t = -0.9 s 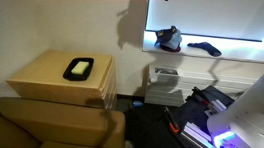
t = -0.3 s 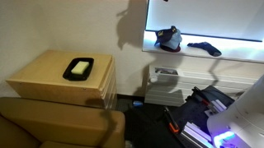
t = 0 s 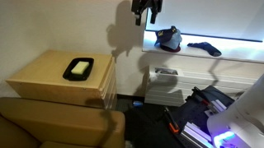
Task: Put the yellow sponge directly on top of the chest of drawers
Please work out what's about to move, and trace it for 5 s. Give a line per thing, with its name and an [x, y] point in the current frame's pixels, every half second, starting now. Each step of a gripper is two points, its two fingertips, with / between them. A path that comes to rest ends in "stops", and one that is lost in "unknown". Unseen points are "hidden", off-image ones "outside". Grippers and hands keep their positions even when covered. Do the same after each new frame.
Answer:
yellow sponge: [80, 67] [80, 67] [80, 67] [80, 67] [80, 67] [80, 67] [80, 67] [81, 68] [82, 67] [80, 63] [85, 60]
gripper: [151, 23]/[138, 25] [120, 43]/[106, 47] [118, 51]/[102, 56] [99, 58]/[82, 58] [100, 62]/[84, 61] [89, 64]/[76, 59] [88, 64]/[75, 59] [88, 70]/[77, 64] [86, 69]/[78, 65] [83, 67]/[81, 65] [79, 56]/[78, 55]

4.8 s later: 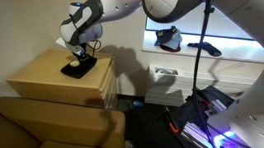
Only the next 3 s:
yellow sponge: [79, 60] [93, 59] [107, 58] [110, 59] [106, 61] [103, 62] [102, 62]
gripper: [81, 62]/[80, 61] [85, 44]/[84, 44] [109, 51]/[109, 51] [108, 64]/[108, 63] [103, 64]/[103, 64] [105, 65]/[101, 62] [111, 59]/[103, 55]

